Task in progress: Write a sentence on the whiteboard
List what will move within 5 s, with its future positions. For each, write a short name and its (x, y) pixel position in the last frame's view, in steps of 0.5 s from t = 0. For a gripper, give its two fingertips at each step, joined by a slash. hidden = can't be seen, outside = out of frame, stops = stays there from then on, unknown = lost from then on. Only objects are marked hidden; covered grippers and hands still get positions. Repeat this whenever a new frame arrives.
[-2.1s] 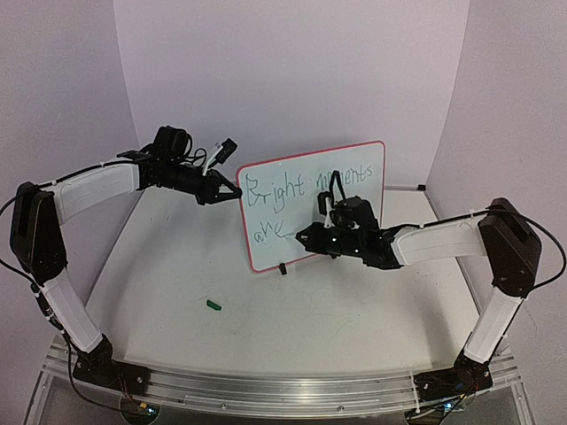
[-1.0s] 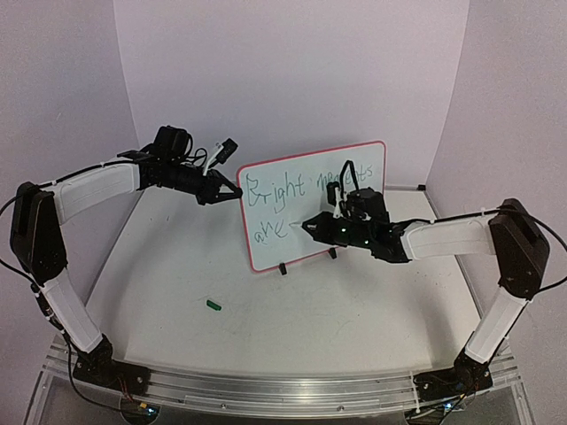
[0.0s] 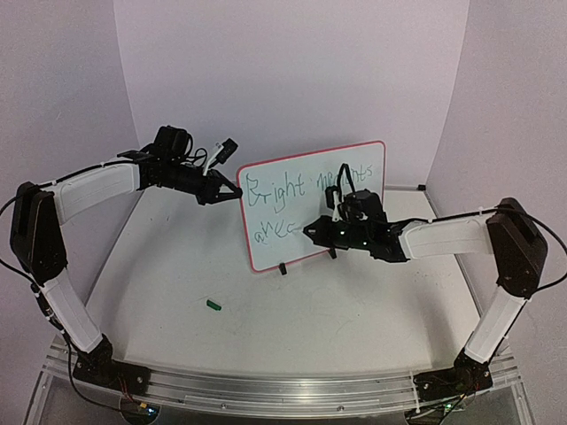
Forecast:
white marker pen: (309, 231) (312, 212) (310, 222) (312, 228) (320, 231) (321, 228) (320, 232) (319, 230) (319, 230) (335, 223) (354, 222)
right gripper: (303, 233)/(304, 228) (306, 213)/(306, 209) (304, 224)/(305, 219) (306, 229)/(307, 225) (314, 233)/(315, 228) (315, 229)/(315, 225) (314, 233)/(314, 228) (313, 232)/(314, 228) (313, 232)/(314, 228) (329, 224)/(330, 220) (347, 222)/(349, 217)

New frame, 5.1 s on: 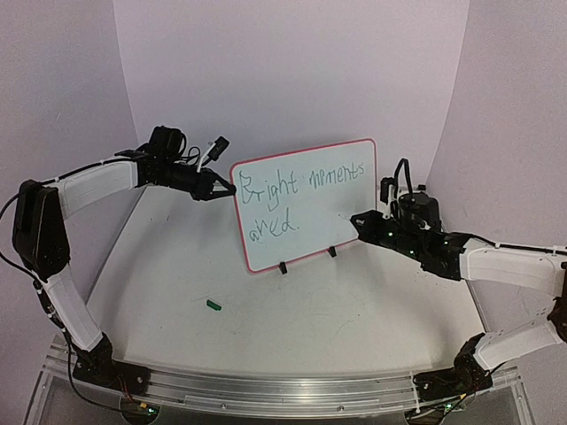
white marker pen: (357, 221) (362, 218) (367, 216) (372, 219) (374, 224) (364, 242) (357, 251) (357, 255) (358, 257) (359, 258) (362, 259)
left gripper: (236, 192)/(234, 187) (232, 192)/(230, 187) (233, 196)/(230, 189) (222, 203)/(220, 197) (214, 216)/(214, 211) (228, 270)/(227, 265) (236, 302)/(236, 297) (239, 320)/(239, 314) (238, 331)/(239, 326) (231, 333)/(232, 327) (224, 336)/(225, 330)
right gripper: (350, 221)/(352, 217) (356, 218)/(358, 213) (360, 215)/(361, 211) (364, 218)/(366, 214) (367, 224)/(369, 220) (357, 243)/(358, 239) (350, 253)/(352, 248) (350, 256)/(352, 251) (351, 259)/(352, 254) (352, 260)/(354, 256) (355, 260)/(356, 256)

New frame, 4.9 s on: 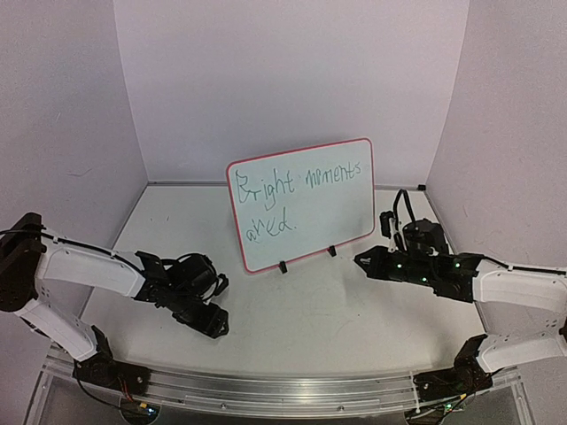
white marker pen: (361, 259) (363, 259) (363, 259) (365, 259) (357, 261) (326, 277) (301, 294) (292, 302) (285, 307) stops
green marker cap: hidden hidden hidden hidden hidden (241, 315) (254, 321) (257, 325) stops
left gripper: (226, 335)/(227, 328) (217, 340)/(218, 334) (212, 340)/(215, 330) (209, 338)/(214, 327) (218, 326)/(220, 317) (237, 323)/(236, 317) (249, 330)/(248, 324) (251, 334)/(251, 328) stops
right gripper: (353, 261)/(355, 257) (356, 260)/(358, 256) (356, 260)/(358, 256) (358, 261)/(360, 257) (350, 263)/(351, 258) (320, 278)/(320, 273) (299, 295)/(297, 289) (291, 303)/(288, 297) (285, 308)/(282, 302) stops

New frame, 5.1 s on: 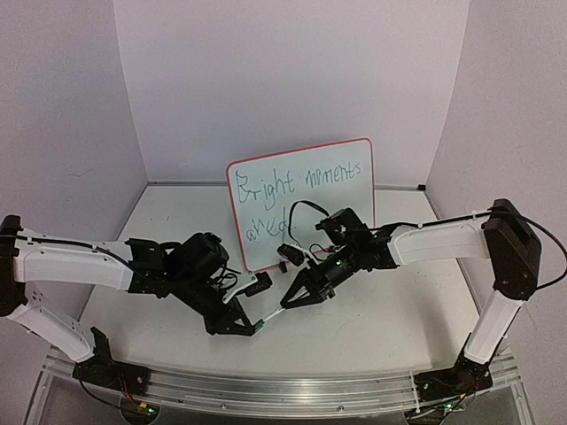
white marker pen: (284, 307) (283, 306) (283, 308) (285, 310) (287, 312) (288, 313) (289, 313) (302, 293) (311, 294) stops
green marker cap: (258, 326) (257, 325) (260, 323) (266, 325) (269, 327) (270, 328) (270, 328) (280, 303) (289, 301) stops
left gripper: (252, 335)/(252, 328) (252, 334)/(252, 328) (255, 332)/(254, 326) (260, 334)/(259, 327) (263, 335)/(263, 328) (264, 336)/(264, 329) (265, 336)/(265, 329) (269, 313)/(269, 305) (245, 287)/(245, 280) (215, 257)/(215, 251) (164, 230)/(162, 219)
right gripper: (283, 308)/(281, 303) (283, 307)/(280, 302) (282, 309)/(279, 303) (282, 314)/(279, 308) (283, 316)/(279, 311) (284, 317)/(280, 312) (284, 317)/(281, 312) (298, 294)/(296, 288) (308, 277)/(306, 272) (351, 255)/(340, 248) (418, 237)/(409, 226)

